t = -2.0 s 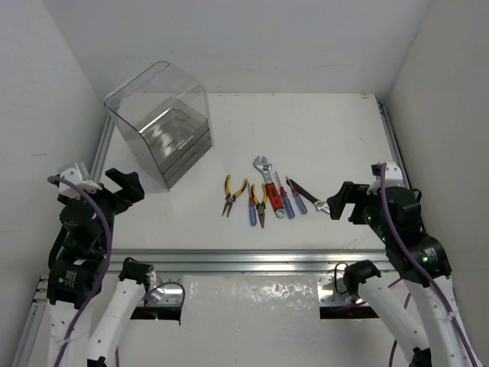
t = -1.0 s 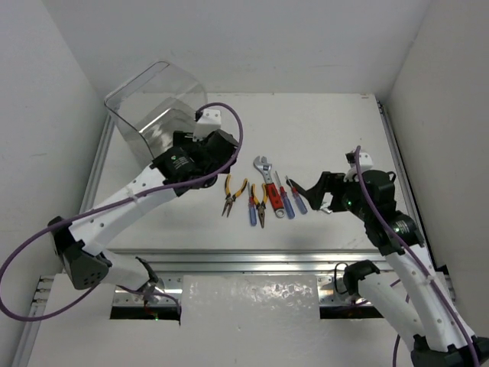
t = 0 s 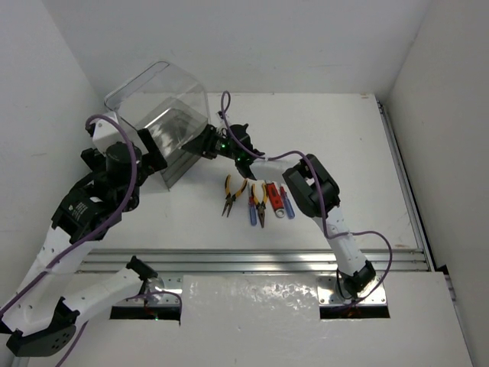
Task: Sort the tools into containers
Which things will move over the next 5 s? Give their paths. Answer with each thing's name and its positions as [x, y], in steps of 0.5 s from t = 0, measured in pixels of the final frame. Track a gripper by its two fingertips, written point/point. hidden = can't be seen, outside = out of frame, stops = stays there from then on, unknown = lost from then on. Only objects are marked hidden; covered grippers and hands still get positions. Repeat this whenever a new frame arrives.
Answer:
robot's left gripper: [120, 160]/[154, 148] [124, 171]/[157, 161] [123, 173]/[157, 163] [124, 175]/[157, 165] [125, 168]/[157, 156] [129, 140]/[158, 123] [144, 121]/[144, 121] [103, 122]/[103, 122] [109, 129]/[109, 129] [125, 124]/[125, 124] [129, 119]/[129, 119]
robot's right gripper: [182, 146]/[187, 148] [181, 142]/[185, 144] [181, 140]/[183, 142] [183, 141]/[183, 141] [186, 140]/[187, 141] [188, 137]/[188, 137] [188, 130]/[188, 130] stops

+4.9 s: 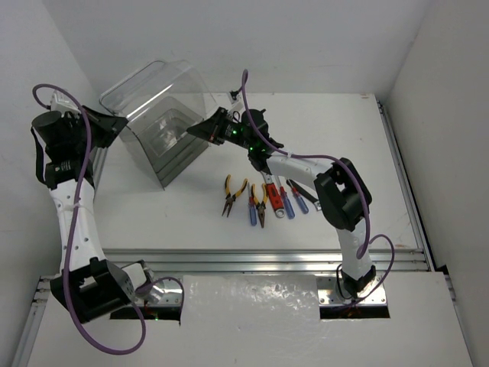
clear hinged organizer lid: [159, 106] [159, 105] [159, 102] [160, 97] [159, 88] [155, 79] [147, 70] [140, 64] [133, 59] [124, 56] [118, 53]
robot's left gripper: [128, 119]/[128, 119] [132, 113]/[132, 113] [131, 109]/[131, 109] [130, 106]/[130, 106] [123, 95]/[123, 95] [115, 87]/[115, 87] [109, 79]/[109, 79] [103, 76]/[103, 76] [96, 73]/[96, 73] [94, 72]/[94, 72] [91, 72]/[91, 72]
robot's right gripper: [188, 130]/[188, 130] [187, 128]/[187, 128] [181, 125]/[190, 127] [197, 132]/[207, 132] [205, 143]/[216, 141] [210, 147]/[222, 145] [214, 155]/[227, 152] [214, 157]/[228, 154] [216, 159]/[230, 155] stops

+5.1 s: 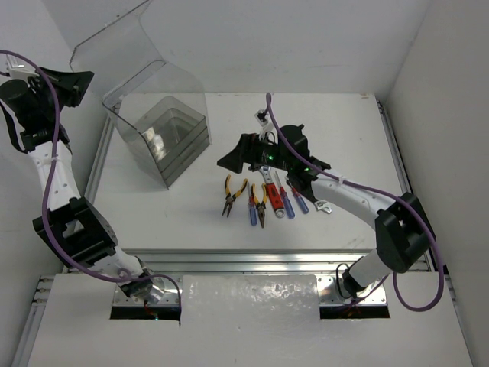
robot's left gripper: [91, 72]/[91, 72] [90, 78]/[92, 72] [101, 115]/[116, 98] [156, 161]/[179, 153] [167, 176]/[192, 171] [168, 178]/[193, 173] [169, 178]/[194, 173] [181, 179]/[204, 174] [221, 177]/[237, 171] [250, 179]/[263, 177] [259, 173]/[265, 171]
robot's right gripper: [219, 161]/[234, 157] [227, 164]/[245, 160] [259, 173]/[283, 169] [273, 187]/[285, 184] [267, 185]/[275, 182] [261, 177]/[269, 174] [264, 179]/[273, 176] [266, 178]/[270, 176] [270, 176]/[274, 174] [264, 178]/[268, 176] [261, 176]/[265, 174]

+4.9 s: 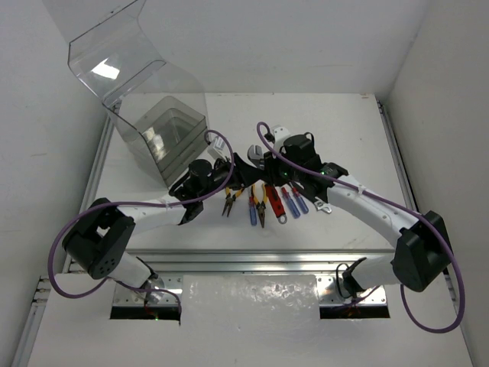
red-handled adjustable wrench: [270, 184] [268, 186] [263, 191] [260, 193] [244, 175] [205, 118] [179, 86] [169, 111] [157, 125] [164, 133] [166, 134]
robot's left gripper: [258, 173]/[265, 171] [255, 171]/[265, 169] [236, 163]/[247, 162] [245, 171]/[252, 169] [259, 163]/[261, 163] [205, 101]/[207, 101] [174, 46]/[178, 47] [171, 88]/[174, 89] [159, 98]/[162, 99] [155, 100]/[171, 101] [149, 85]/[178, 80]
robot's right gripper: [261, 176]/[265, 174] [261, 174]/[265, 172] [257, 183]/[262, 181] [253, 185]/[257, 183] [253, 182]/[257, 180] [268, 180]/[291, 166] [277, 197]/[300, 182] [274, 202]/[296, 187] [271, 204]/[292, 189] [270, 205]/[291, 190] [266, 203]/[289, 192]

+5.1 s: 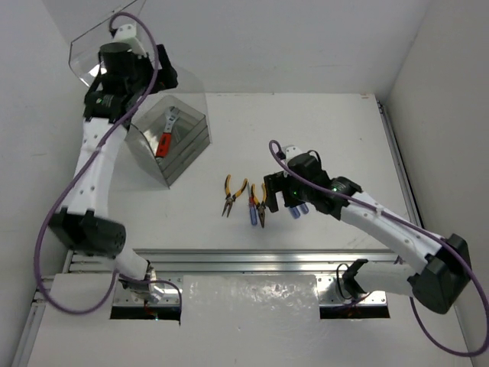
black-handled adjustable wrench: hidden [309, 196] [310, 196] [311, 196] [315, 193] [311, 186] [281, 182] [264, 165] [216, 108] [174, 98] [161, 121]
robot's left gripper: [145, 78]/[174, 72] [144, 154]/[171, 151] [158, 172]/[182, 171] [163, 172]/[187, 172] [165, 173]/[189, 173] [216, 179]/[235, 180] [261, 173]/[276, 173] [283, 167]/[283, 167] [200, 69]/[200, 69] [169, 87]/[170, 87] [143, 76]/[172, 80]
robot's right gripper: [266, 202]/[291, 193] [272, 201]/[287, 197] [308, 189]/[318, 187] [311, 199]/[316, 197] [315, 196]/[318, 196] [316, 187]/[319, 187] [279, 188]/[281, 187] [267, 189]/[272, 186] [276, 189]/[299, 179] [277, 200]/[299, 188] [275, 202]/[296, 190]

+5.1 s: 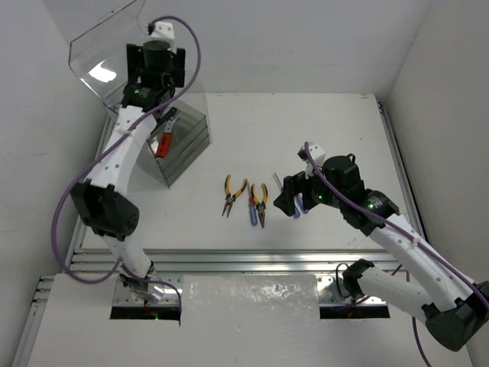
clear hinged organizer lid: [112, 52] [112, 52] [114, 52] [118, 51] [159, 109] stops
clear plastic drawer: [173, 143] [173, 143] [173, 143] [173, 143] [173, 143] [173, 143] [173, 143] [173, 143] [173, 143] [183, 149] [189, 153]
robot's left gripper: [137, 69]/[168, 70] outside [15, 62]/[15, 62] [77, 57]/[77, 57] [98, 57]/[98, 57] [118, 73]/[132, 66] [149, 144]/[175, 139] [137, 168]/[165, 162] stops
robot's right gripper: [274, 202]/[296, 190] [271, 204]/[291, 191] [268, 208]/[286, 194] [266, 210]/[283, 196] [266, 210]/[283, 196] [261, 202]/[282, 195] [226, 175]/[237, 177] [194, 142]/[198, 146] [190, 143]/[191, 144] [197, 147]/[197, 147] [214, 155]/[216, 157]

